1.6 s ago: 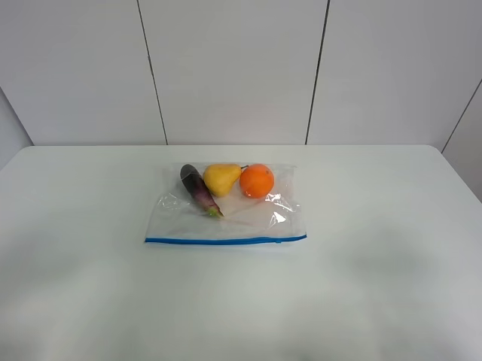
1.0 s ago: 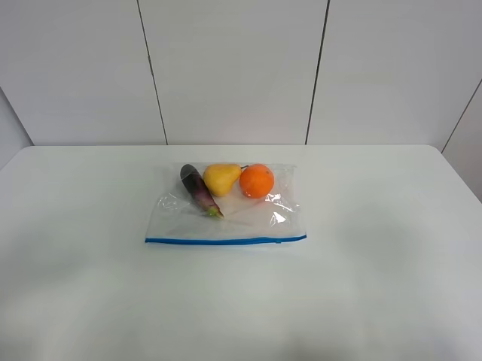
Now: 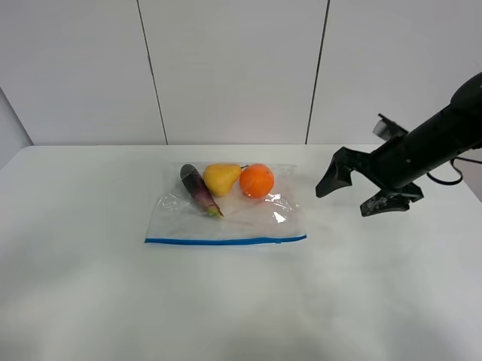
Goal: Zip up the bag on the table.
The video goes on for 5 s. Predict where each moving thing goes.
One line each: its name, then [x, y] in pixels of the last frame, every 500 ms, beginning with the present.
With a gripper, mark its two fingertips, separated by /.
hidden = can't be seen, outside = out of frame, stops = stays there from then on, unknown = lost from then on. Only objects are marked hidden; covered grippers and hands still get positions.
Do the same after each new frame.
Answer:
clear bag of produce with blue zipper: [227, 204] [227, 204] [227, 204] [227, 204] [226, 204] [225, 204] [224, 204] [222, 193] [220, 172] stops
right gripper: [317, 195]/[361, 213] [303, 208]/[343, 227] [290, 216]/[325, 237] [279, 217]/[311, 239] [275, 231]/[299, 245] [284, 237]/[292, 242] [285, 239]/[290, 242] [281, 215]/[283, 218] [272, 172]/[274, 175] [270, 170]/[272, 173] [269, 169]/[271, 172]

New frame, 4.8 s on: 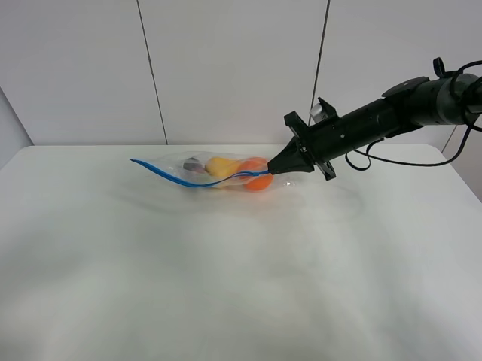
left gripper: outside outside [72, 132]/[69, 121] [143, 165]/[125, 149] [234, 184]/[211, 165] [265, 188]/[246, 167] [261, 180]/[254, 171] [260, 180]/[257, 177] [253, 178]/[250, 175] [243, 172]/[240, 169] [233, 167]/[231, 164]

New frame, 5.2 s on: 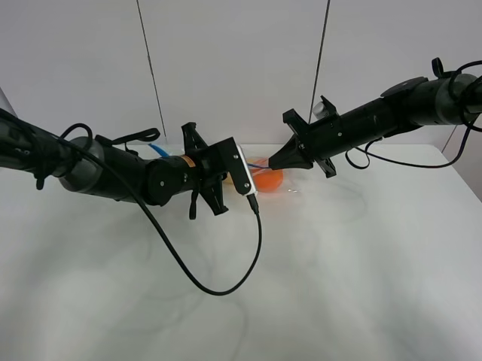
left gripper: [230, 165]/[227, 162] [194, 155]/[192, 153] [163, 147]/[161, 145] [142, 151]/[139, 145] [122, 160]/[117, 146] [110, 174]/[92, 163] [101, 188]/[66, 183] [91, 202]/[40, 203] outside outside outside

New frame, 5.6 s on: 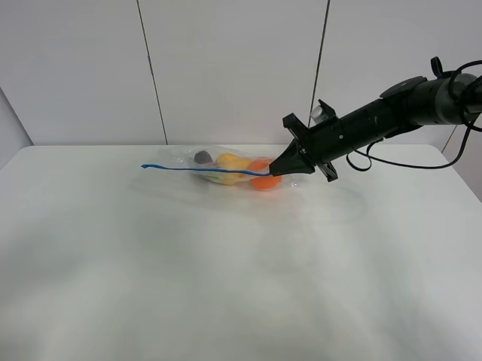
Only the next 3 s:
clear bag of produce with blue zipper: [224, 168] [215, 185] [221, 196] stops
right gripper: [270, 172]/[273, 175] [277, 165]/[314, 180] [335, 154]/[381, 154] [372, 165]/[426, 162] [416, 244]/[465, 251] outside outside

